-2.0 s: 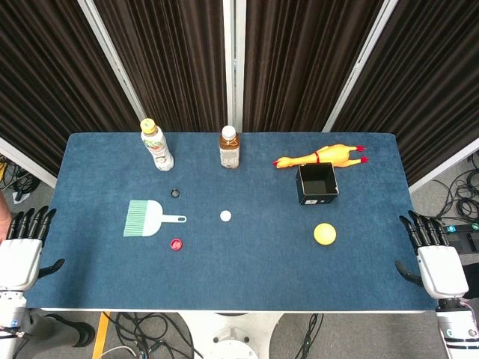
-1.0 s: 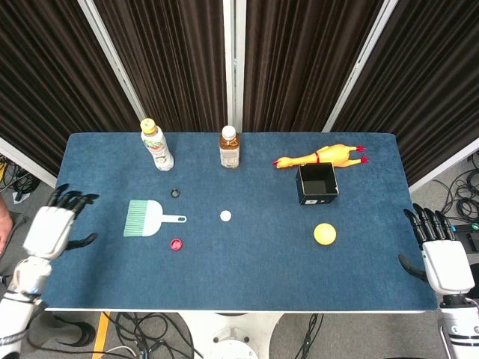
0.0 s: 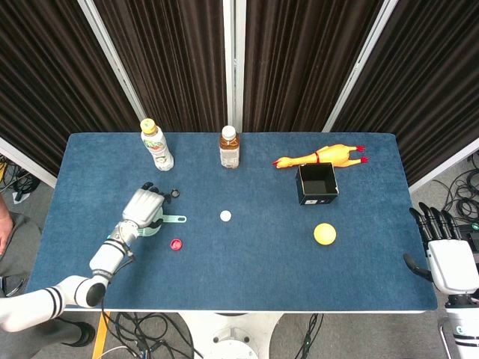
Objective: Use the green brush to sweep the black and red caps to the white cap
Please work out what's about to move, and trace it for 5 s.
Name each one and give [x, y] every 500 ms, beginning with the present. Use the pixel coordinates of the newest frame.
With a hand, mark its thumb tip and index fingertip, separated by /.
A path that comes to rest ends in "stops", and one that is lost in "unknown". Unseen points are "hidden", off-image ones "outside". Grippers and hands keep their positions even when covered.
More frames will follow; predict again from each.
green brush: [148, 218] [148, 218] [148, 218] [148, 219] [148, 219] [151, 209] [159, 197] [180, 200] [206, 215] [211, 209] [219, 219]
left robot hand: [162, 221]/[171, 200] [167, 221]/[177, 204] [169, 221]/[178, 206] [172, 222]/[180, 209] [171, 222]/[180, 210] [167, 213]/[176, 196] [177, 193]/[178, 178] [192, 198]/[199, 183] [221, 215]/[228, 202] [227, 210]/[234, 195] [231, 219]/[239, 204]
right robot hand: [404, 255]/[410, 209] [405, 256]/[411, 210] [408, 256]/[414, 210] [410, 257]/[417, 211] stops

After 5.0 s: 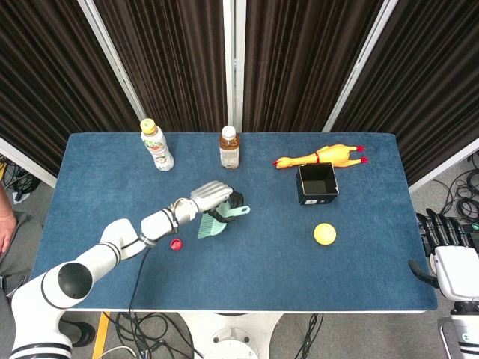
green brush: [219, 219] [209, 215] [181, 224] [169, 235] [186, 237] [204, 227] [220, 217] [218, 207] [183, 216] [160, 232] [167, 230]
red cap: [176, 244] [176, 244] [176, 244] [176, 244] hidden hidden hidden [222, 221] stops
left robot hand: [231, 219]/[239, 204] [223, 213]/[228, 198] [191, 221]/[195, 204] [179, 233]/[180, 215] [196, 233]/[196, 215] [215, 222]/[215, 203] [230, 212]/[230, 193] [228, 203]/[229, 185] [196, 215]/[201, 197] [176, 239]/[189, 217] [153, 243]/[165, 214]
right robot hand: [409, 261]/[416, 214] [406, 257]/[413, 212] [400, 255]/[405, 209] [399, 255]/[403, 209] [399, 257]/[404, 210] [401, 257]/[406, 210] [404, 257]/[410, 211] [406, 258]/[413, 211] [405, 259]/[411, 213] [404, 261]/[410, 215] [406, 263]/[412, 217]

